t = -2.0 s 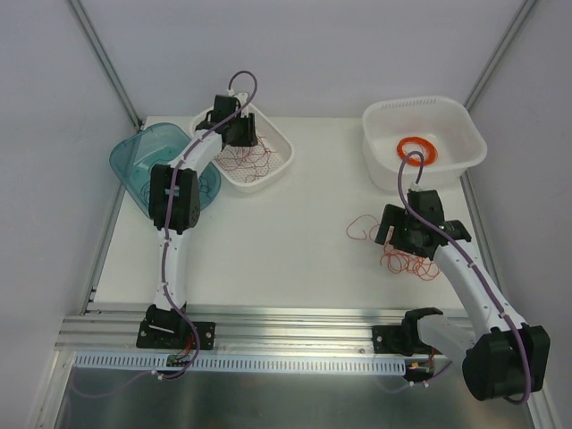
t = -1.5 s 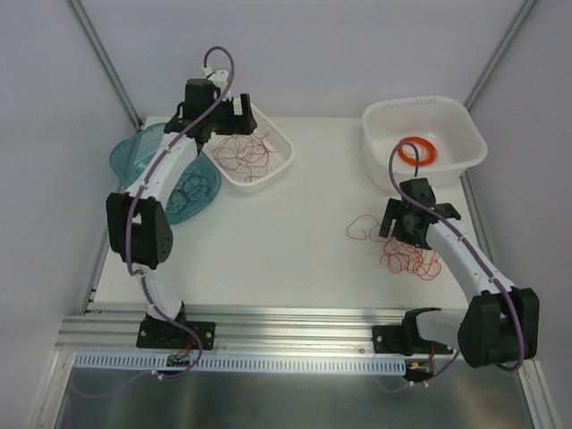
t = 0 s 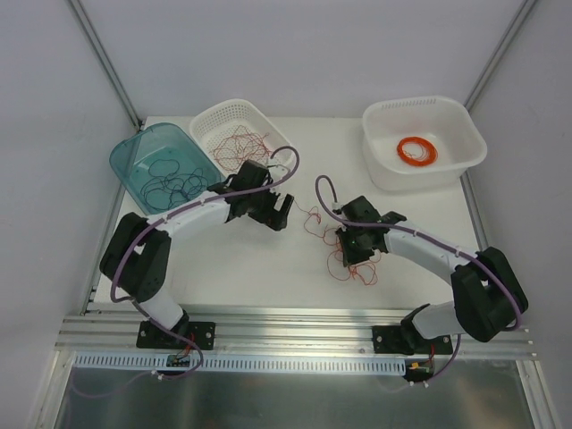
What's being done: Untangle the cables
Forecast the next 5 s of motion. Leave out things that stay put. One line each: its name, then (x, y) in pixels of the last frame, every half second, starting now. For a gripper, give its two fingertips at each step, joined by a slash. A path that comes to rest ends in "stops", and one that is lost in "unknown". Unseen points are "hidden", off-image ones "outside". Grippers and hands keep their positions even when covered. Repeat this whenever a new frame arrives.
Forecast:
thin red cable: (315, 221) (315, 221) (312, 220) (303, 218) (300, 195) (286, 146) (258, 143) (253, 152) stops
long orange cable: (352, 256) (352, 256) (353, 257) (360, 252) (365, 247) stops
short orange cable: (354, 265) (354, 265) (354, 267) (362, 265) (367, 262) (366, 261) (366, 261) (366, 261) (366, 261) (366, 261) (361, 261)
curly orange cable: (355, 261) (355, 261) (355, 263) (362, 258) (367, 254) stops
robot's left gripper: (264, 212)/(286, 224) (285, 212)/(308, 211) (288, 211)/(307, 206) (294, 210)/(295, 210) (300, 176)/(301, 176) (283, 120)/(284, 120) (258, 113)/(258, 113) (234, 134)/(260, 134) (238, 172)/(265, 177) (242, 231)/(267, 237) (242, 237)/(266, 243)
robot's right gripper: (345, 264)/(346, 264) (346, 263)/(347, 263) (347, 266)/(348, 266) (355, 263)/(356, 263) (355, 262)/(378, 264) (358, 249)/(387, 251) (368, 248)/(398, 251) (375, 252)/(407, 255) (378, 247)/(406, 251) (370, 245)/(396, 245) (364, 239)/(364, 239)

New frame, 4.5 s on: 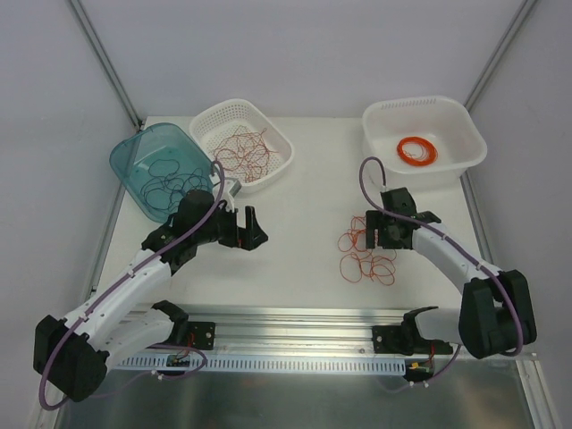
long orange cable: (365, 247) (362, 248) (359, 222) (352, 217) (350, 220) (351, 221) (355, 217) (320, 205) (297, 234) (295, 244) (296, 245)
short orange cable: (366, 261) (362, 262) (352, 244) (343, 244) (341, 247) (342, 248) (303, 229) (252, 216) (253, 225) (258, 232) (259, 235)
curly orange cable: (367, 253) (365, 255) (359, 237) (351, 238) (350, 240) (351, 240) (343, 235) (277, 228) (261, 232) (263, 238) (265, 240)
robot's left gripper: (242, 229)/(267, 236) (242, 237)/(266, 243) (244, 235)/(269, 241) (258, 232)/(282, 241) (308, 230)/(328, 240) (327, 234)/(338, 237) (301, 224)/(302, 224) (217, 191)/(218, 191) (242, 219)/(242, 219) (262, 235)/(263, 235) (264, 235)/(265, 235)
robot's right gripper: (371, 245)/(397, 245) (365, 241)/(365, 241) (356, 180)/(356, 180) (361, 145)/(361, 145) (346, 168)/(346, 168) (355, 169)/(355, 169) (387, 177)/(387, 177) (417, 186)/(417, 186) (402, 207)/(411, 209) (344, 231)/(363, 225) (310, 262)/(322, 252)

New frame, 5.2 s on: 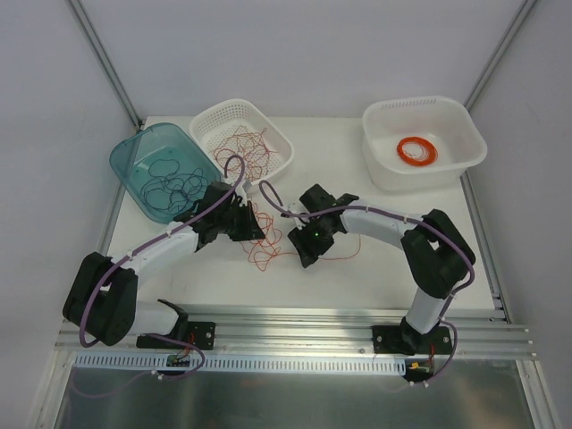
long orange cable: (296, 245) (298, 241) (298, 239) (299, 240) (308, 233) (344, 205) (381, 185) (406, 172) (379, 198) (355, 226) (352, 228)
short orange cable: (259, 235) (262, 237) (264, 240) (264, 243) (261, 240) (261, 229) (258, 244) (242, 247) (248, 249) (253, 250) (255, 249)
curly orange cable: (265, 240) (268, 242) (271, 243) (270, 244) (267, 240) (276, 229) (301, 233) (304, 236) stops
robot's left gripper: (264, 235)/(265, 235) (254, 229)/(270, 230) (264, 236)/(280, 240) (279, 234)/(288, 236) (272, 231)/(273, 231) (243, 219)/(243, 219) (228, 243)/(228, 243) (209, 231)/(210, 231) (216, 230)/(218, 230) (214, 235)/(239, 232) (208, 239)/(235, 241)
robot's right gripper: (304, 265)/(312, 257) (311, 242)/(311, 242) (313, 229)/(313, 229) (315, 227)/(315, 227) (341, 216)/(341, 216) (414, 178)/(414, 178) (463, 120)/(463, 120) (477, 98)/(477, 98) (409, 196)/(411, 197) (368, 213)/(391, 218) (343, 204)/(367, 201)

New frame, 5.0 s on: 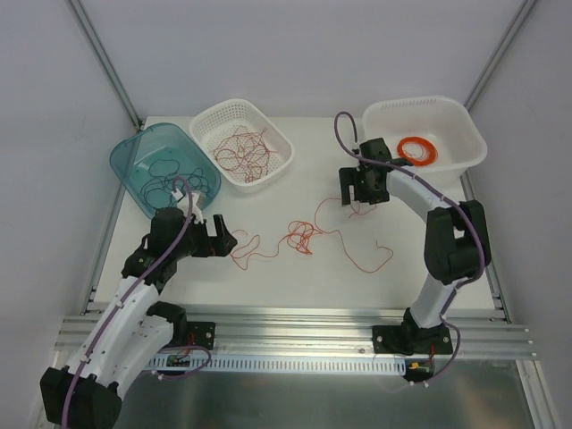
long orange cable: (352, 228) (352, 227) (355, 209) (378, 129) (392, 118) (376, 145) (376, 146) (376, 145) (376, 144) (383, 143) (408, 148)
robot's right gripper: (344, 205)/(369, 203) (339, 205)/(353, 202) (346, 198)/(346, 198) (405, 96)/(405, 96) (419, 115)/(420, 116) (401, 124)/(419, 131) (340, 145)/(359, 148) (326, 140)/(342, 145) (336, 141)/(338, 142) (346, 109)/(346, 109) (414, 102)/(415, 102)

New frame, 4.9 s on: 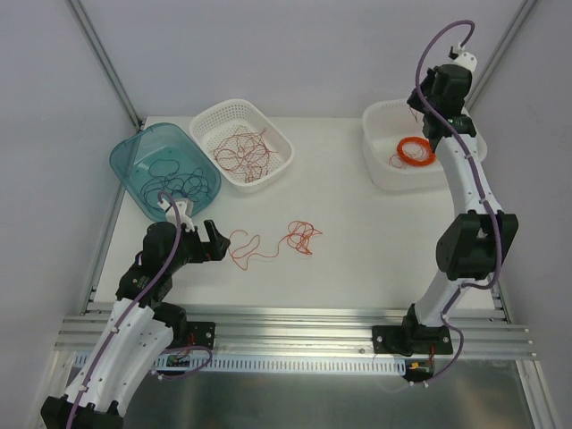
long orange cable: (407, 142) (406, 152) (403, 157) stops
short orange cable: (253, 249) (253, 249) (253, 249) (253, 249) (253, 249) (254, 249) (255, 250) (256, 253) (255, 251) (252, 243) (242, 237)
curly orange cable: (302, 237) (302, 237) (302, 237) (302, 237) (301, 236) (300, 237) (301, 241) (306, 247) (315, 243) (339, 220) (425, 230)
robot's left gripper: (200, 240)/(228, 240) (203, 243)/(231, 242) (205, 245)/(233, 245) (208, 247)/(235, 247) (209, 248)/(236, 248) (214, 249)/(240, 249) (246, 241)/(270, 246) (274, 241)/(294, 247) (282, 244)/(292, 245) (273, 235)/(277, 235) (256, 234)/(256, 234)
robot's right gripper: (414, 91)/(414, 91) (394, 123)/(411, 130) (308, 209)/(322, 205) (301, 259)/(309, 253) (301, 254)/(309, 247) (300, 253)/(303, 251) (301, 240)/(301, 240) (305, 239)/(305, 239) (322, 232)/(322, 232) (401, 178)/(401, 178) (436, 159)/(436, 159)

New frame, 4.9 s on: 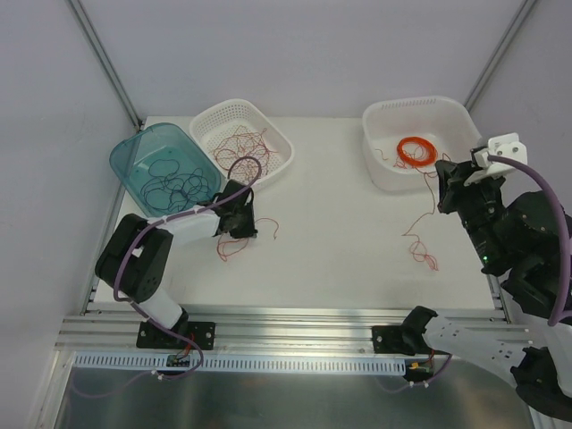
short orange cable: (242, 238) (245, 229) (252, 217) (259, 204) (265, 210) (305, 199) (375, 156) (415, 143) (414, 156) stops
curly orange cable: (425, 227) (416, 239) (391, 239) (367, 239) stops
robot's left gripper: (256, 234)/(256, 234) (261, 221)/(261, 221) (266, 193)/(266, 193) (266, 177)/(266, 176) (267, 173)/(267, 173) (244, 172)/(261, 162) (215, 216)/(243, 217) (220, 250)/(247, 250) (222, 253)/(250, 252) (234, 249)/(261, 250) (236, 255)/(262, 255)
robot's right gripper: (439, 160)/(439, 160) (363, 213)/(368, 211) (296, 239)/(315, 229) (263, 233)/(279, 220) (252, 221)/(255, 219) (288, 204)/(288, 204) (372, 124)/(372, 124) (422, 93)/(422, 93) (405, 120)/(427, 124) (406, 192)/(423, 198) (395, 231)/(406, 237)

